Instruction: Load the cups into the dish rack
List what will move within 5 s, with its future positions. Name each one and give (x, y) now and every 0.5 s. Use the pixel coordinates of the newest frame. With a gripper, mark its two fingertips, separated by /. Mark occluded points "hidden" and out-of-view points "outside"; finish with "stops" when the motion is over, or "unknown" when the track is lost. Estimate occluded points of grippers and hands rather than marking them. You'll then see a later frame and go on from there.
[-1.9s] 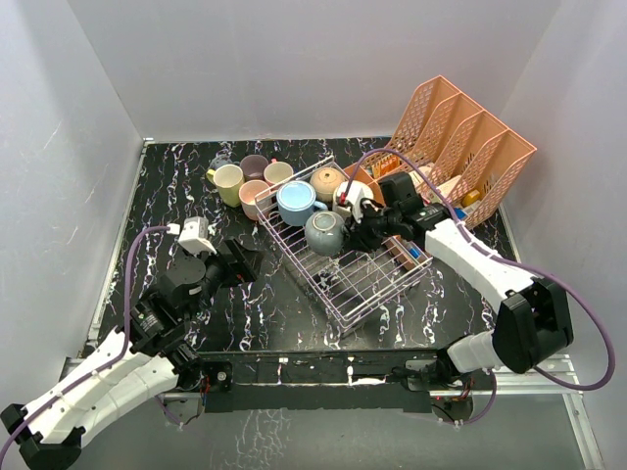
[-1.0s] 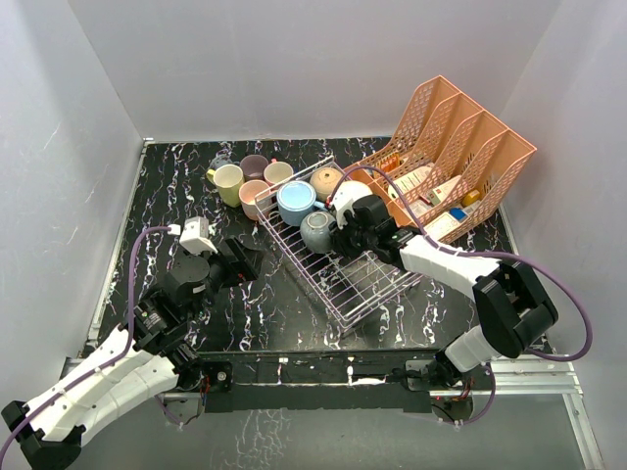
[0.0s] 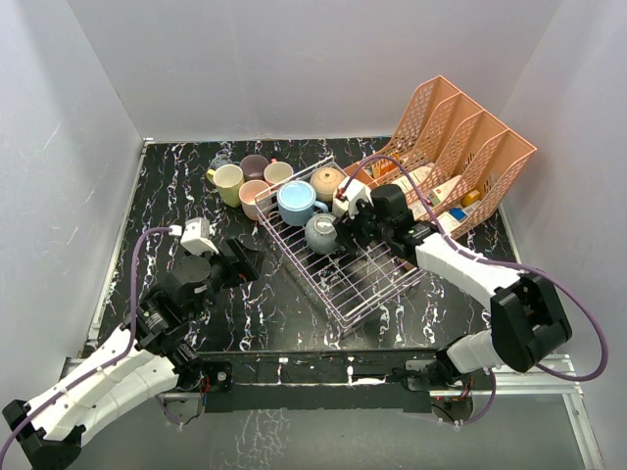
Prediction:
yellow-green faceted mug: (227, 184) (227, 184) (227, 184) (227, 184) (227, 184) (227, 184) (226, 185) (224, 187) (216, 197) (201, 220) (204, 236)
robot's left gripper: (237, 257)/(264, 251) (239, 254)/(267, 249) (239, 254)/(267, 248) (238, 253)/(266, 249) (241, 222)/(272, 222) (235, 184)/(251, 181) (226, 181)/(243, 185) (232, 188)/(236, 189) (226, 192)/(226, 192) (212, 211)/(213, 211) (216, 229)/(217, 229)
robot's right gripper: (336, 239)/(350, 223) (338, 246)/(339, 240) (331, 245)/(332, 241) (333, 241)/(335, 234) (353, 230)/(354, 217) (371, 236)/(373, 222) stops

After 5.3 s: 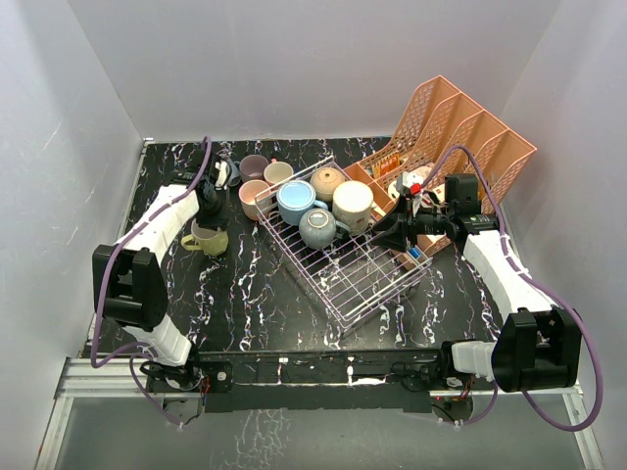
yellow-green faceted mug: (208, 238) (208, 238) (207, 240) (206, 242) (211, 240) (239, 228) (246, 189) (293, 179) (322, 175) (331, 173) (340, 176)
robot's left gripper: (216, 229)/(223, 229) (208, 217)/(234, 223) (211, 234)/(226, 241) (219, 242)/(221, 243) (223, 240)/(225, 241) (242, 235)/(243, 235) (239, 189)/(239, 189) (272, 176)/(272, 176) (316, 176)/(316, 176) (325, 177)/(325, 178) (317, 181)/(320, 184)
robot's right gripper: (370, 240)/(373, 227) (370, 240)/(373, 227) (370, 240)/(373, 227) (370, 240)/(373, 227) (370, 241)/(372, 228) (365, 247)/(364, 231) (349, 218)/(347, 201) (339, 204)/(335, 191) (333, 207)/(331, 198) (330, 201)/(328, 197) (331, 204)/(330, 202)

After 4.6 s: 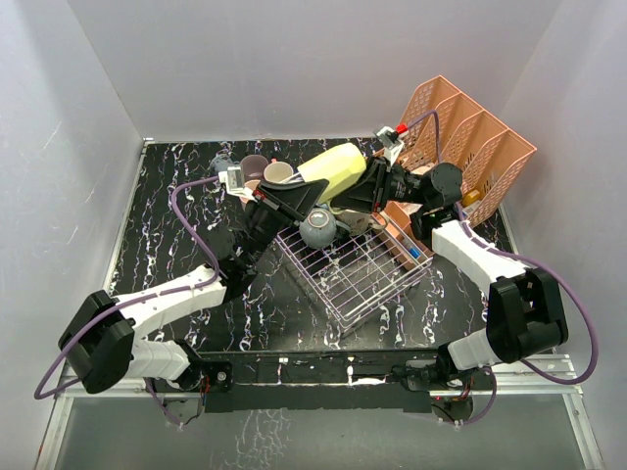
yellow-green faceted mug: (332, 172) (342, 178) (353, 191) (362, 212) (370, 229) (369, 233) (369, 236) stops
robot's left gripper: (325, 177)/(326, 178) (308, 188)/(312, 192) (274, 231)/(290, 234) (244, 250)/(270, 251) (238, 253)/(267, 252) stops
robot's right gripper: (329, 200)/(329, 198) (335, 203)/(334, 201) (359, 208)/(359, 205) (371, 230)/(373, 226) (382, 244)/(384, 239) (382, 246)/(384, 241) (383, 247)/(385, 243) (382, 249)/(385, 243) (381, 249)/(387, 237) (381, 240)/(388, 224) (378, 251)/(378, 247)

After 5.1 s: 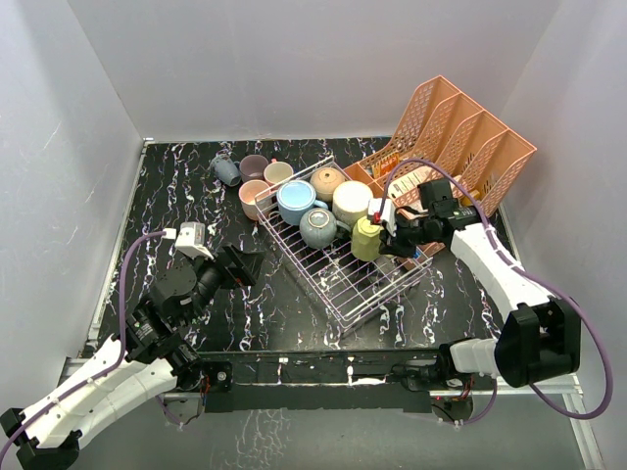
robot's left gripper: (236, 252)/(264, 251) (235, 252)/(264, 251) (235, 252)/(264, 251) (235, 252)/(263, 251) (235, 252)/(263, 251) (235, 252)/(263, 251) (236, 252)/(264, 251) (237, 253)/(265, 252) (239, 253)/(267, 252) (240, 252)/(268, 251) (232, 231)/(267, 233)
robot's right gripper: (378, 252)/(379, 249) (381, 248)/(381, 245) (382, 247)/(383, 244) (385, 242)/(386, 240) (386, 235)/(388, 232) (387, 238)/(389, 234) (379, 251)/(380, 247) (356, 252)/(357, 246) (359, 254)/(360, 249) (357, 254)/(358, 247) (342, 246)/(341, 235)

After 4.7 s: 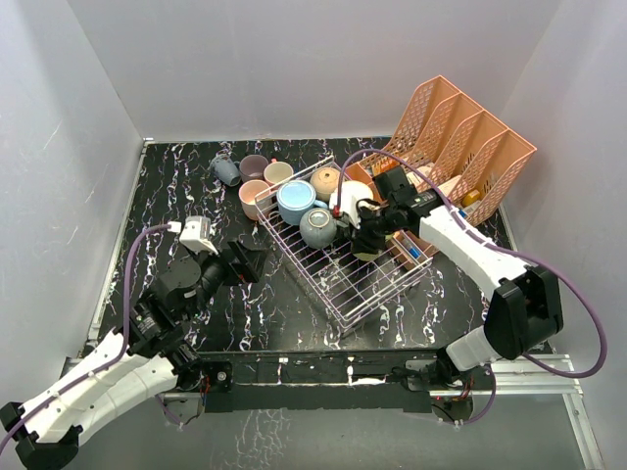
robot's left gripper: (238, 249)/(267, 249) (239, 215)/(275, 220) (218, 180)/(241, 170) (192, 164)/(209, 150) (206, 173)/(221, 163) (209, 165)/(222, 158) (214, 166)/(223, 161) (212, 169)/(219, 165) (207, 175)/(216, 169) (221, 175)/(225, 172) (221, 171)/(222, 170)
robot's right gripper: (351, 251)/(352, 243) (349, 241)/(349, 231) (370, 240)/(371, 228) stops

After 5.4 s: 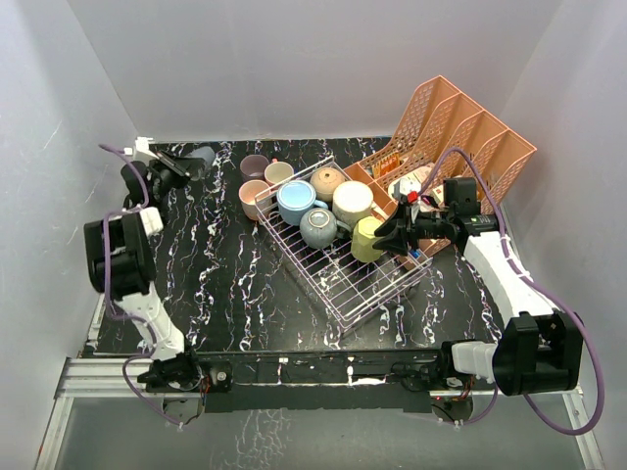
blue-grey patterned mug: (200, 161) (237, 169) (273, 183) (309, 205) (341, 225) (357, 233) stops
robot's left gripper: (202, 160)/(203, 159) (222, 160)/(222, 159) (274, 195)/(273, 195) (311, 233)/(310, 233) (329, 221)/(327, 221) (344, 230)/(343, 229) (344, 231)/(342, 230) (348, 232)/(335, 227) (301, 237)/(288, 238) (273, 240)/(283, 245) (254, 245)/(274, 248)
robot's right gripper: (372, 244)/(374, 233) (371, 254)/(373, 235) (378, 237)/(376, 191) (375, 214)/(374, 165) (360, 232)/(360, 184) (351, 230)/(351, 194) (353, 229)/(353, 215) (354, 228)/(354, 221) (358, 227)/(358, 220) (365, 233)/(366, 227) (373, 240)/(374, 234)

